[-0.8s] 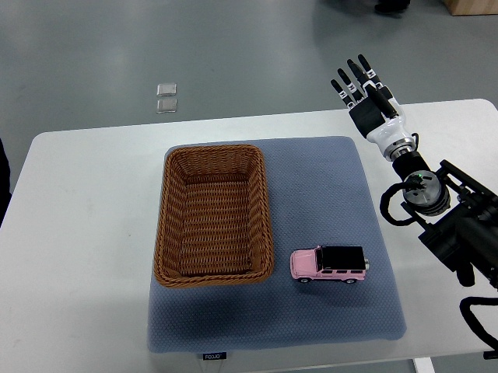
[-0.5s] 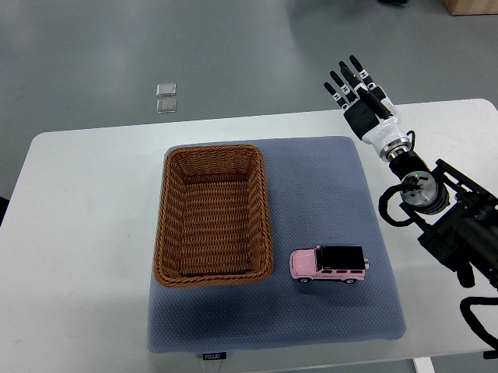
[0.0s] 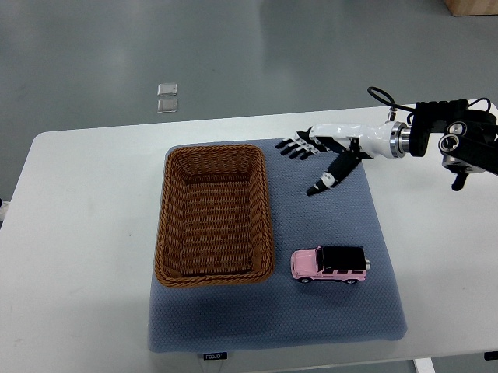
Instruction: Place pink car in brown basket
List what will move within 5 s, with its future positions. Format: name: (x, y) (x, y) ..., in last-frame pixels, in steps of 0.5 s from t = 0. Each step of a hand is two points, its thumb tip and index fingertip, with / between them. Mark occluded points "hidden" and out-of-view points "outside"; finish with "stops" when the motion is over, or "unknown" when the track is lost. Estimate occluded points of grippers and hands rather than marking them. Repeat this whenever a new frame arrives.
pink toy car: (329, 264) (329, 264) (329, 264) (329, 264) (331, 267) (346, 238) (304, 182) (237, 184) (213, 210) (218, 217) (218, 217)
black and white robot hand: (309, 193)/(280, 152) (330, 228)/(292, 189) (350, 264)/(304, 226) (348, 289)/(311, 247) (336, 277)/(311, 252) (353, 247)/(327, 222) (312, 191)/(287, 166) (244, 191)/(220, 169) (219, 215)/(193, 192) (225, 184)/(201, 141) (319, 110)/(304, 68)

